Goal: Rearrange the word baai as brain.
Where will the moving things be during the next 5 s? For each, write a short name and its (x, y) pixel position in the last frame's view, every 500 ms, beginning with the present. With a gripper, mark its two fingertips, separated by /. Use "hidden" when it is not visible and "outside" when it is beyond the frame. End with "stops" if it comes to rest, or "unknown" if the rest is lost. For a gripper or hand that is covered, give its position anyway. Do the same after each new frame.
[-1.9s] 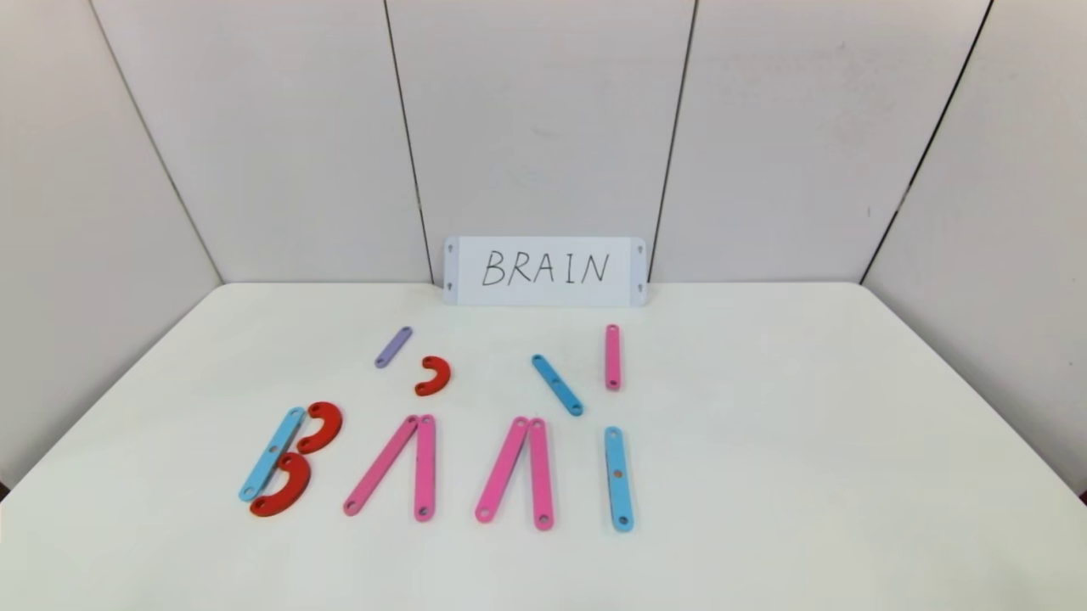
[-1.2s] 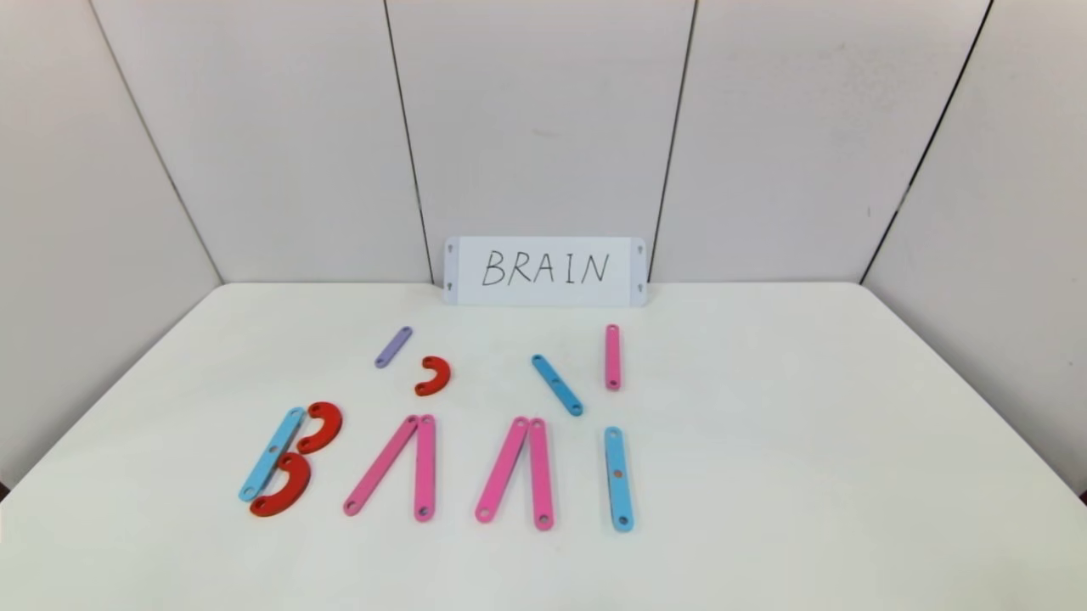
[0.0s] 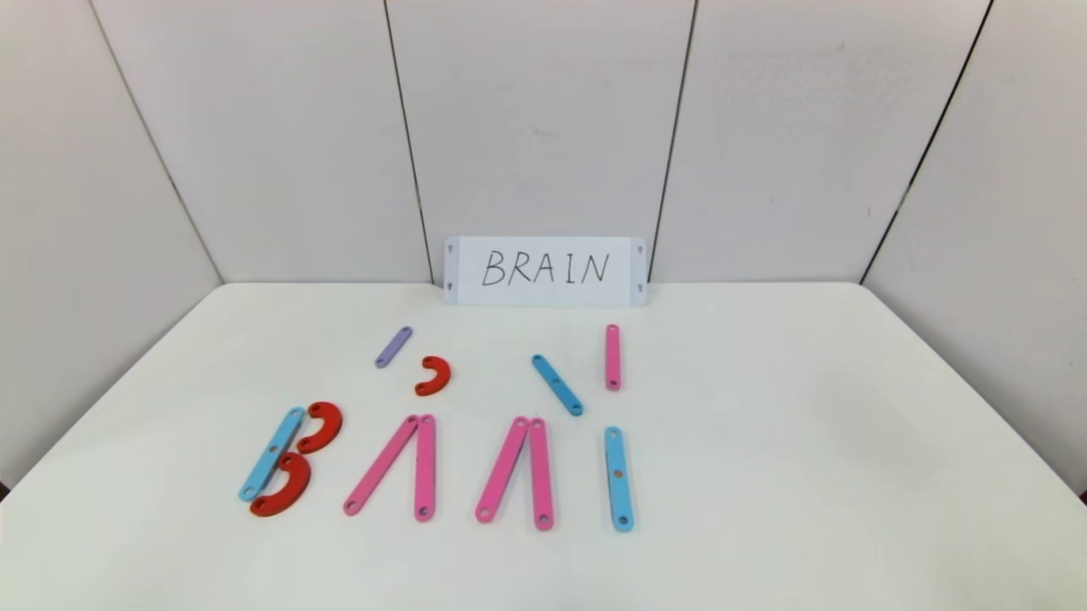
robot's left gripper: outside outside (26, 220)/(144, 222) (128, 263)/(228, 265) (150, 293)/(246, 301) (187, 309)/(276, 318) (239, 319)/(321, 324) (257, 343)/(337, 352) (273, 377)/(350, 397) (277, 397)/(354, 421) (286, 420)/(361, 447)
robot's right gripper: outside outside outside (915, 186)/(1018, 188) (886, 314)/(983, 307) (851, 351)/(940, 341) (829, 346)/(914, 338) stops

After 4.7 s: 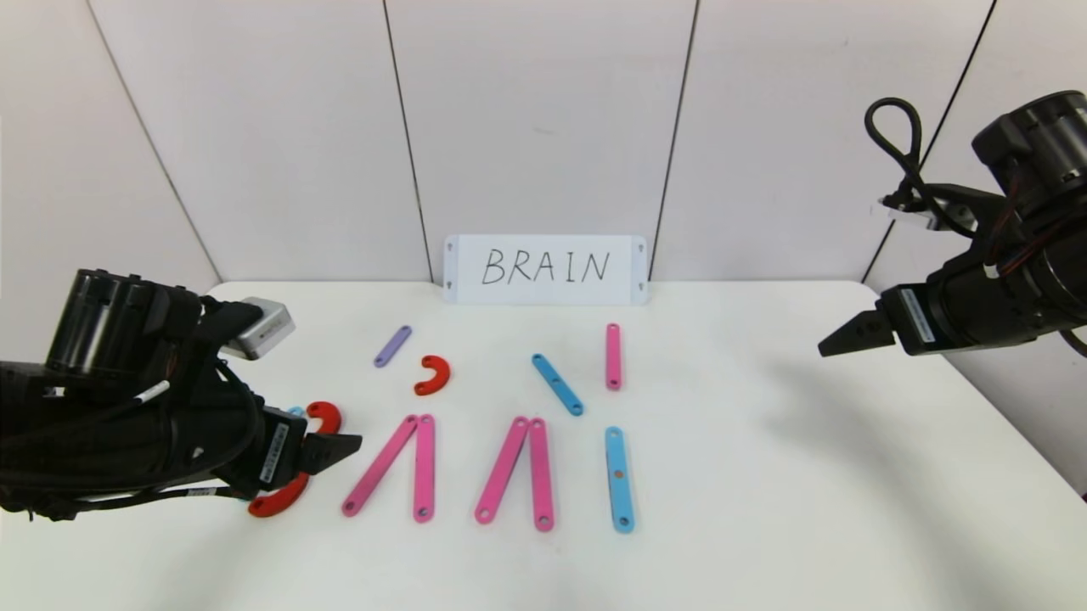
robot's left gripper: (276, 414)/(352, 438) (296, 424)/(370, 452) (307, 437)/(379, 467) (313, 446)/(384, 475) (321, 455)/(391, 483) (324, 459)/(393, 488) (329, 460)/(396, 488) (332, 460)/(399, 488) (340, 450)/(406, 477) (336, 453)/(402, 480) (334, 455)/(399, 485)

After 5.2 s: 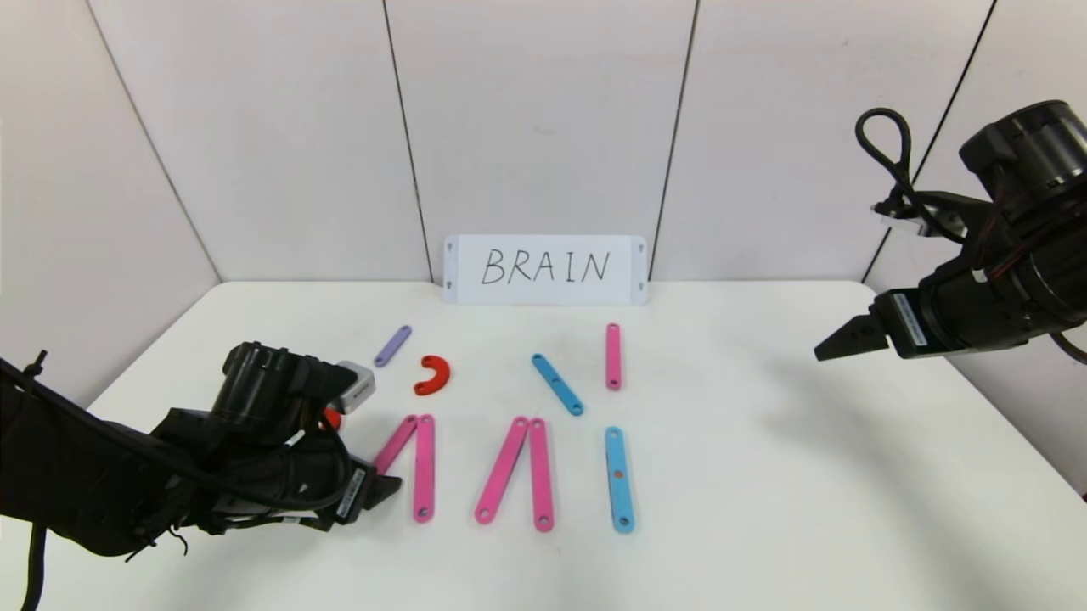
long pink stick: (379, 465) (380, 446) (380, 428) (370, 381) (341, 343) (347, 329) (350, 334) (353, 342) (357, 350) stops
robot's left gripper: (339, 458)/(393, 484) (360, 469)/(370, 474) (369, 439)/(378, 443) (364, 388)/(373, 391) (338, 354)/(347, 355) (342, 337)/(351, 338) (345, 345)/(354, 346) (346, 350)/(357, 351) (327, 346)/(377, 350) (310, 335)/(377, 335) (332, 351)/(405, 347)
robot's right gripper: (829, 350)/(914, 343) (830, 349)/(914, 342) (826, 352)/(911, 344) (824, 357)/(908, 348) (819, 363)/(902, 353) stops

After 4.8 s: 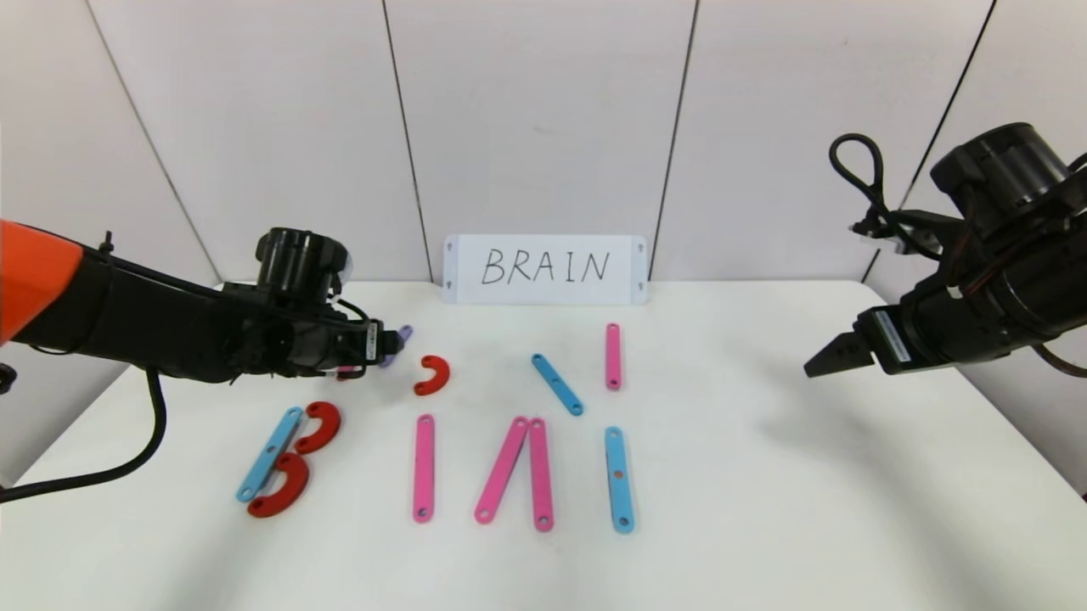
robot's left gripper: (324, 344)/(393, 342) (332, 365)/(411, 361) (334, 404)/(419, 398) (351, 433)/(436, 429) (357, 449)/(440, 447) (367, 452)/(448, 451) (374, 451)/(454, 450) (377, 452)/(457, 452) (378, 455)/(458, 454) (378, 457)/(456, 457) (400, 460)/(433, 460)

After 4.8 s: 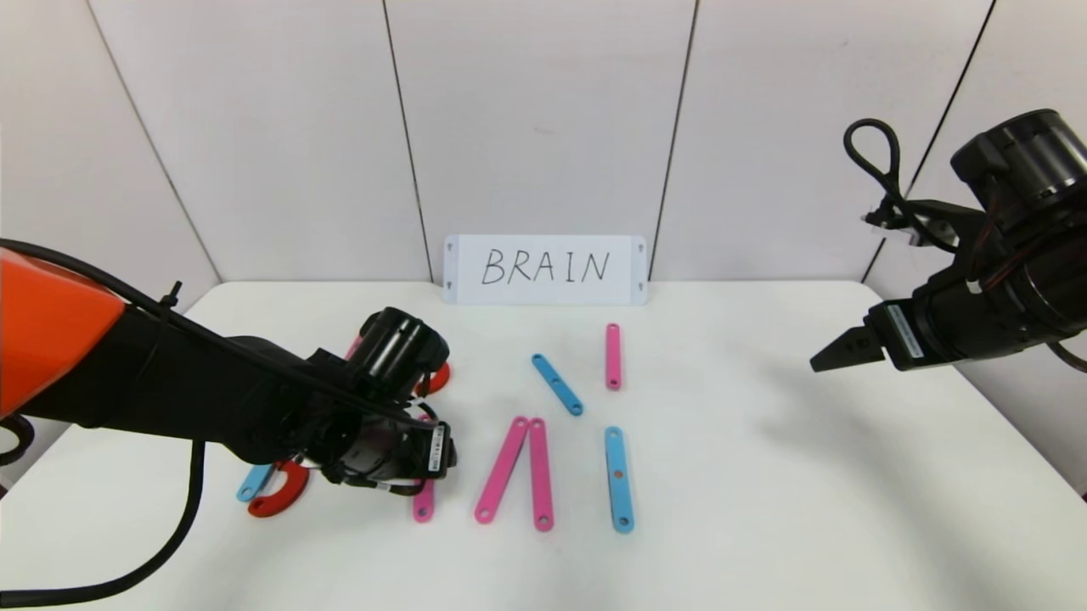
long pink stick: (425, 467) (415, 470) (425, 436) (436, 399) (466, 379) (501, 363) stops
robot's left gripper: (388, 458)/(446, 459) (410, 462)/(422, 462) (405, 447)/(417, 448) (426, 392)/(438, 393) (464, 358)/(474, 358) (498, 354)/(508, 354) (507, 359)/(517, 360) (508, 363)/(517, 364) (498, 363)/(528, 366) (481, 355)/(543, 359) (464, 314)/(527, 312)

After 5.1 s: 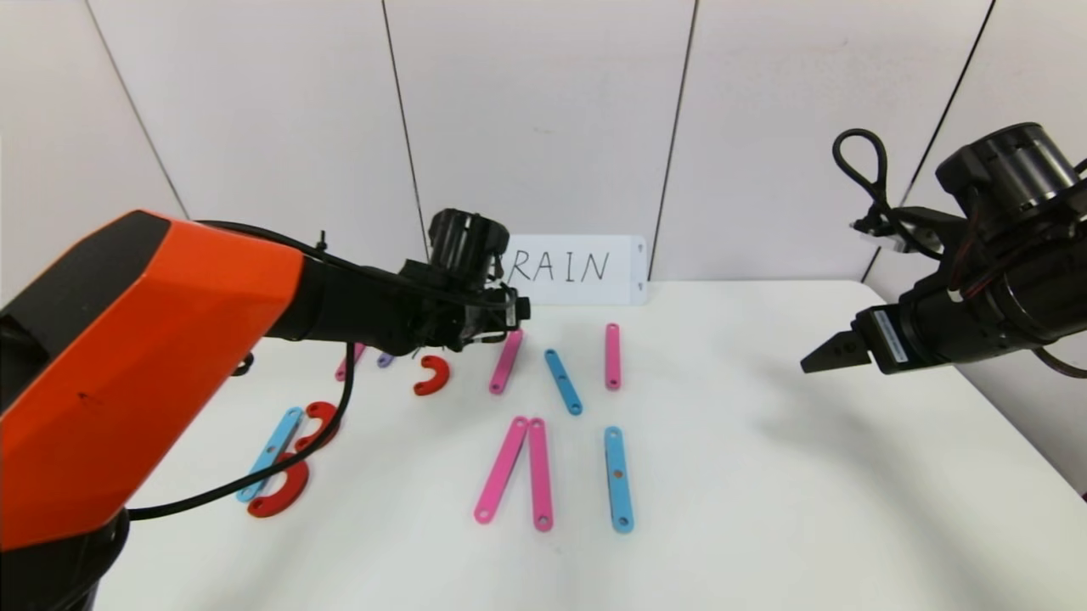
robot's left gripper: (453, 310)/(518, 306) (361, 328)/(430, 326) (294, 324)/(366, 322) (299, 333)/(370, 331) (309, 343)/(377, 340) (310, 344)/(377, 340) (303, 344)/(370, 338) (307, 347)/(373, 342) (312, 347)/(376, 341) stops

